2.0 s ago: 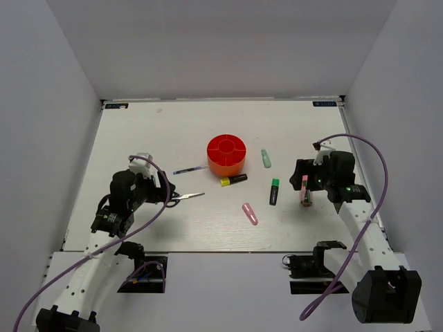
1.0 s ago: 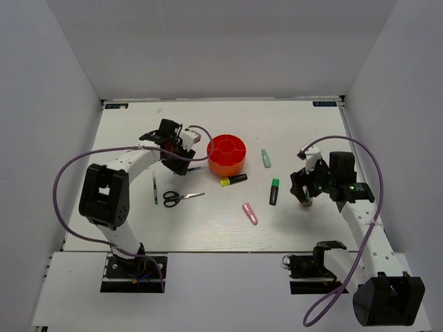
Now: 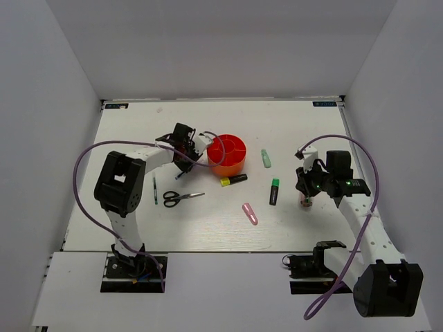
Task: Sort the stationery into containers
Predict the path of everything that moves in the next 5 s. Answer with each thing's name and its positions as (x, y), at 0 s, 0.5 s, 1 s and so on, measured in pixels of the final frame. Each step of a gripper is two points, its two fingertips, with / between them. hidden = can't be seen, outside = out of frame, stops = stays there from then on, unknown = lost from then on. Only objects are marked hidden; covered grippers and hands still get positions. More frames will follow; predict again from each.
blue pen: (188, 168) (178, 156) (199, 126) (216, 119) (220, 125) (224, 137) stops
green pen: (155, 188) (155, 188) (155, 188) (155, 188) (155, 188) (155, 188) (155, 188) (155, 188) (155, 188) (163, 183) (202, 134)
robot's left gripper: (189, 169)/(189, 169) (173, 157)/(173, 157) (200, 127)/(200, 127) (217, 118)/(217, 118) (221, 126)/(221, 126) (216, 133)/(223, 135) (194, 128)/(196, 128) (147, 183)/(157, 181) (152, 189)/(156, 188) (162, 183)/(162, 183) (203, 133)/(203, 133)
robot's right gripper: (297, 186)/(299, 184) (297, 185)/(298, 184) (297, 184)/(297, 184) (296, 186)/(296, 186) (296, 186)/(296, 186) (296, 186)/(296, 186) (293, 188)/(299, 184) (291, 190)/(294, 189) (291, 191)/(294, 189) (288, 192)/(297, 187) (293, 189)/(293, 189)

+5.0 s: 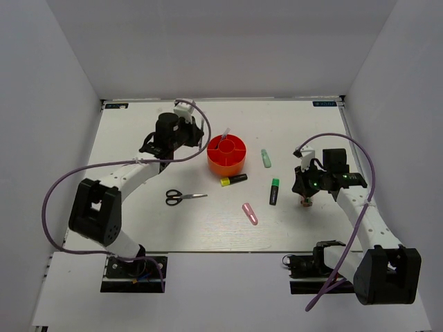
green pen: (201, 134) (218, 121) (220, 128) (222, 138) stops
pale green translucent stick: (266, 158) (266, 158) (266, 158) (266, 158) (266, 158) (266, 158) (265, 158) (268, 157) (253, 140) (237, 136) (234, 137)
robot's left gripper: (203, 133)/(203, 133) (220, 123)/(220, 123) (218, 128)/(222, 130) (216, 130)/(217, 131) (166, 173)/(186, 176) (153, 197)/(173, 200) stops
robot's right gripper: (293, 189)/(293, 189) (293, 189)/(293, 189) (288, 192)/(297, 186) (290, 190)/(295, 187) (269, 158)/(281, 153) (261, 162)/(271, 158) (264, 162)/(266, 160) (271, 159)/(275, 157) (251, 141)/(254, 139) (239, 142)/(241, 138) (235, 141)/(236, 137)

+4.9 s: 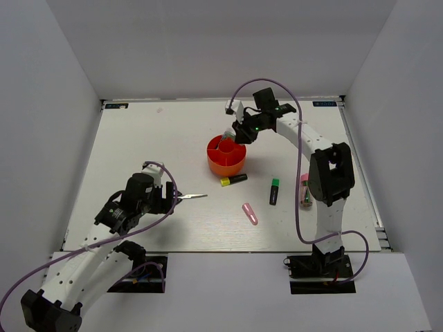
pale green translucent stick: (235, 136) (233, 139) (232, 146) (232, 149) (232, 149) (232, 149) (232, 149) hidden (232, 149) stops
pink translucent stick: (250, 214) (250, 214) (250, 214) (250, 214) (251, 213) (252, 212) (252, 212) (253, 187) (245, 145) (234, 134) (229, 140)
robot's left gripper: (153, 199)/(174, 202) (153, 199)/(174, 202) (154, 200)/(174, 202) (163, 202)/(170, 203) (160, 203)/(173, 205) stops
robot's right gripper: (235, 142)/(237, 138) (232, 143)/(235, 137) (238, 142)/(240, 139) (248, 182)/(253, 176) (248, 214)/(256, 205) (246, 212)/(253, 205) (242, 208)/(246, 204) (244, 192)/(247, 188) (239, 136)/(243, 133) (229, 123)/(233, 121) (224, 130)/(228, 129)

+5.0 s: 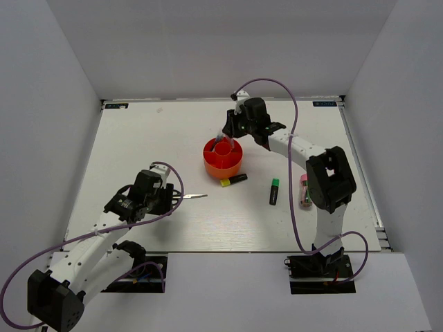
black-handled scissors: (184, 197) (184, 197) (184, 197) (184, 197) (184, 197) (184, 196) (185, 187) (187, 165) (190, 153) (194, 152) (199, 152)
robot's left gripper: (159, 205)/(172, 207) (159, 206)/(172, 208) (160, 196)/(169, 194) (164, 186)/(167, 185) (165, 193)/(169, 192) (165, 195)/(169, 194) (166, 193)/(167, 192) (175, 146)/(176, 147) (179, 142)/(179, 143) (182, 138)/(183, 138) (190, 139)/(190, 140)
robot's right gripper: (224, 130)/(228, 128) (224, 137)/(234, 134) (249, 138)/(255, 135) (263, 170)/(268, 166) (265, 172)/(271, 169) (266, 172)/(272, 168) (265, 172)/(275, 166) (265, 173)/(278, 166) (266, 173)/(278, 166) stops

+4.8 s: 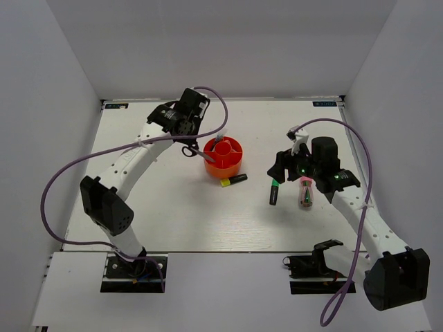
black-handled scissors: (197, 152) (203, 153) stops
green-capped black highlighter: (274, 192) (274, 192) (274, 192) (274, 192) (274, 192) (274, 192) (275, 191) (264, 180) (237, 149) (231, 142) (233, 151)
robot's left gripper: (187, 140)/(188, 140) (194, 135)/(195, 135) (203, 139)/(204, 140) (201, 136)/(210, 140) (158, 185)/(177, 191) (153, 199)/(172, 203) (153, 202)/(172, 205) stops
robot's right gripper: (268, 171)/(281, 165) (270, 170)/(282, 165) (271, 169)/(284, 164) (273, 169)/(285, 164) (278, 184)/(284, 178) (270, 190)/(282, 185) (271, 190)/(279, 189) (263, 182)/(268, 180) (233, 148)/(236, 146) (229, 140)/(232, 138) (230, 147)/(232, 145)

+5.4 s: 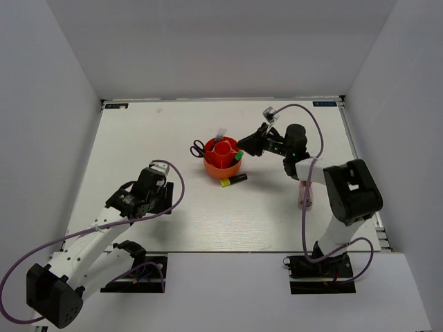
yellow-capped black highlighter: (234, 180) (234, 180) (234, 180) (234, 180) (234, 180) (235, 182) (246, 183) (253, 170) (250, 156) (245, 157) (239, 158)
robot's right gripper: (236, 143)/(238, 141) (252, 185)/(252, 173) (250, 187)/(249, 176) (246, 180)/(244, 169) (245, 183)/(242, 174) (243, 182)/(242, 178) (256, 185)/(255, 181) (263, 173)/(262, 169) (259, 154)/(257, 149) (249, 154)/(246, 150) (245, 149)/(242, 146)

